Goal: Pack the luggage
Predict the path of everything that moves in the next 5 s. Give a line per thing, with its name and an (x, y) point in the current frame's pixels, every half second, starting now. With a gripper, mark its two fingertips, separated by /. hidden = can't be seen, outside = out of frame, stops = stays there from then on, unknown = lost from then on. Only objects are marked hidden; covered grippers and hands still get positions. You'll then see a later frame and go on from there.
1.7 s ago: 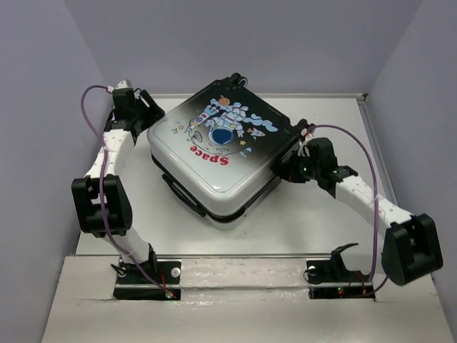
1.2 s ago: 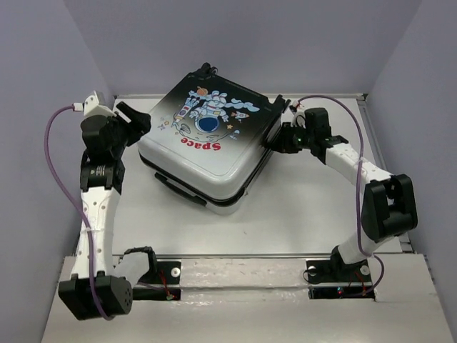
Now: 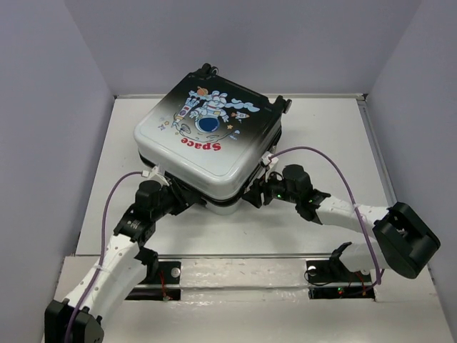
space-print suitcase: (210, 140) (211, 138) (223, 136) (226, 136) (226, 136) (226, 136) (231, 141) (237, 147) (233, 149) stops
robot's left gripper: (193, 199)/(199, 195) (201, 199)/(208, 195) (224, 203)/(232, 200) (179, 149)/(194, 142) (134, 120)/(149, 106) (129, 129)/(141, 115) (151, 153)/(163, 140) (160, 181)/(172, 168) (149, 121)/(168, 110) (164, 91)/(180, 79) (190, 87)/(200, 75)
robot's right gripper: (241, 196)/(248, 188) (242, 191)/(242, 191) (236, 210)/(236, 210) (221, 206)/(221, 206) (238, 212)/(242, 210) (286, 180)/(286, 180) (277, 157)/(277, 157) (284, 144)/(285, 144) (286, 139)/(300, 143) (291, 129)/(307, 132) (289, 151)/(305, 155)

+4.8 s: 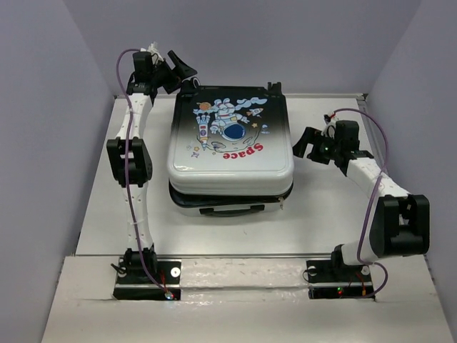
space-print suitcase: (231, 149) (231, 149) (230, 147) (228, 142) (224, 156) (224, 155) (225, 154) (226, 153) stops
robot's left gripper: (184, 83)/(195, 72) (193, 83)/(197, 77) (190, 73)/(194, 65) (183, 57)/(188, 47) (164, 102)/(169, 93) (168, 102)/(172, 94) (170, 98)/(175, 90) (164, 94)/(174, 80) (144, 122)/(156, 109) (148, 179)/(159, 166) (164, 188)/(172, 178)
robot's right gripper: (289, 151)/(305, 155) (288, 151)/(304, 155) (287, 151)/(302, 156) (283, 152)/(297, 157) (286, 151)/(301, 156) (298, 147)/(305, 147) (271, 197)/(272, 197) (275, 208)/(288, 207) (274, 207)/(285, 205) (273, 201)/(280, 199) (268, 204)/(269, 204)

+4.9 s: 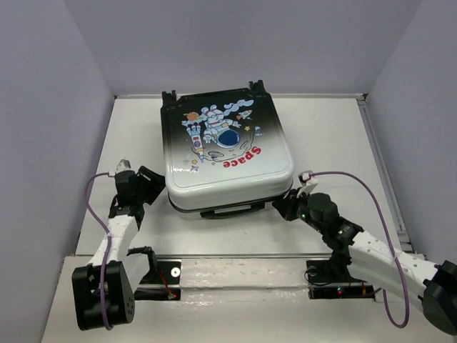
space-print suitcase: (226, 152) (244, 150) (251, 155) (252, 156) (252, 156) (256, 152) (259, 146) stops
robot's left gripper: (160, 189)/(169, 178) (185, 191)/(192, 182) (179, 188)/(192, 176) (166, 127)/(179, 113) (189, 114)/(198, 99) (192, 94)/(192, 94) (188, 119)/(188, 119) (179, 110)/(188, 96) (185, 100)/(195, 86) (187, 101)/(197, 88) (187, 106)/(199, 93)
robot's right gripper: (272, 203)/(272, 203) (217, 227)/(218, 227) (213, 231)/(214, 230) (248, 250)/(250, 249) (260, 245)/(268, 243) (280, 221)/(285, 221) (299, 192)/(302, 192) (300, 179)/(306, 180) (292, 185)/(298, 185) (289, 187)/(298, 187) (287, 188)/(297, 188)

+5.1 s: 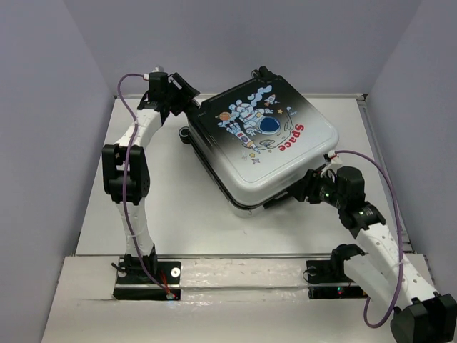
space-print suitcase: (259, 145) (259, 145) (248, 141) (236, 141) (236, 140) (236, 139) (236, 139) (236, 139) (234, 141) (231, 145) (231, 145)
robot's left gripper: (188, 106)/(199, 94) (191, 102)/(196, 93) (170, 118)/(173, 108) (152, 138)/(156, 127) (153, 136)/(158, 126) (153, 131)/(158, 121) (148, 140)/(159, 123) (200, 154)/(205, 152) (251, 160)/(256, 160) (253, 151)/(258, 151) (194, 162)/(214, 160)
robot's right gripper: (287, 188)/(296, 188) (281, 194)/(293, 194) (287, 186)/(289, 186) (283, 181)/(292, 180) (266, 211)/(273, 208) (262, 202)/(269, 197) (264, 202)/(264, 202) (269, 204)/(269, 204) (265, 209)/(265, 209) (241, 222)/(241, 222) (242, 221)/(242, 221)

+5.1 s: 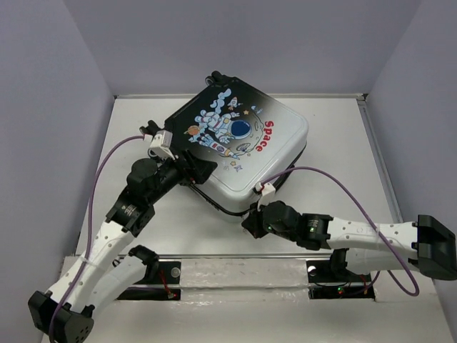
space-print suitcase: (231, 145) (231, 145) (231, 144) (236, 139) (239, 136) stops
robot's left gripper: (200, 165)/(217, 165) (213, 170)/(231, 170) (196, 210)/(217, 205) (208, 202)/(227, 197) (209, 193)/(230, 190) (157, 125)/(174, 113) (154, 133)/(168, 118) (159, 130)/(171, 114) (165, 125)/(173, 109) (166, 122)/(172, 108) (171, 153)/(178, 141)
robot's right gripper: (242, 221)/(242, 221) (242, 222)/(242, 222) (243, 221)/(243, 221) (237, 217)/(237, 217) (225, 205)/(225, 205) (226, 206)/(226, 206) (225, 207)/(225, 207) (224, 207)/(224, 207) (224, 207)/(224, 207) (224, 206)/(224, 206) (237, 199)/(237, 199)

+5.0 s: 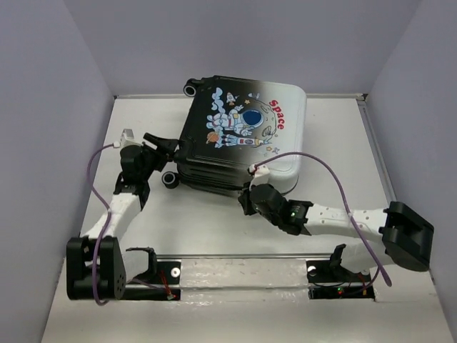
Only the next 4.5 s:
space-print suitcase: (241, 135) (244, 146) (258, 133) (266, 129) stops
robot's left gripper: (171, 153)/(178, 141) (171, 178)/(181, 168) (206, 178)/(218, 173) (235, 160)/(250, 157) (240, 159)/(253, 156) (187, 112)/(208, 107) (179, 108)/(200, 112) (182, 89)/(198, 96) (188, 91)/(200, 95) (171, 106)/(189, 108)
robot's right gripper: (237, 199)/(237, 199) (204, 213)/(204, 213) (242, 205)/(242, 205) (236, 198)/(236, 198) (230, 184)/(232, 184) (235, 202)/(249, 199) (247, 222)/(265, 217) (248, 226)/(266, 220) (251, 227)/(269, 222) (254, 222)/(273, 217)

